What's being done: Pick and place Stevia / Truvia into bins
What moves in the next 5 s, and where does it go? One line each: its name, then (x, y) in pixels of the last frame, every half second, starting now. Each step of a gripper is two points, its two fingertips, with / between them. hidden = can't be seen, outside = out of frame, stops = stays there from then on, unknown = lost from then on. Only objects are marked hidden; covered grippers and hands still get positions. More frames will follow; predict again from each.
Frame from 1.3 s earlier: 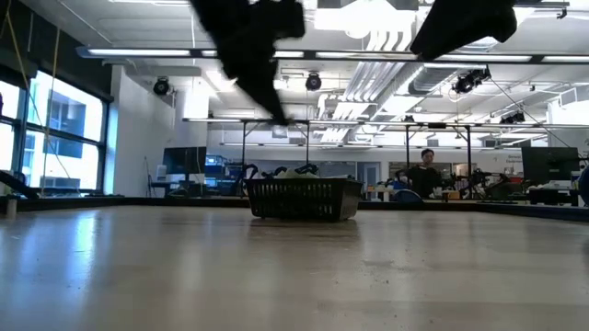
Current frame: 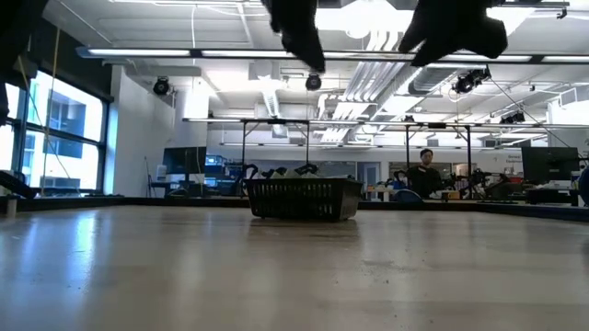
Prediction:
robot's left gripper: (322, 75)/(322, 68) outside outside (193, 40)/(187, 9) (144, 73)/(132, 44) (129, 106)/(118, 85) (126, 117)/(119, 97) (122, 123)/(116, 103) (133, 125)/(131, 106) (135, 127)/(135, 110) (135, 128)/(135, 110)
robot's right gripper: (402, 53)/(412, 67) outside/(419, 5) outside outside/(473, 4) (472, 54)/(467, 71) (473, 10)/(460, 26) (487, 57)/(473, 71) (485, 62)/(471, 75) stops

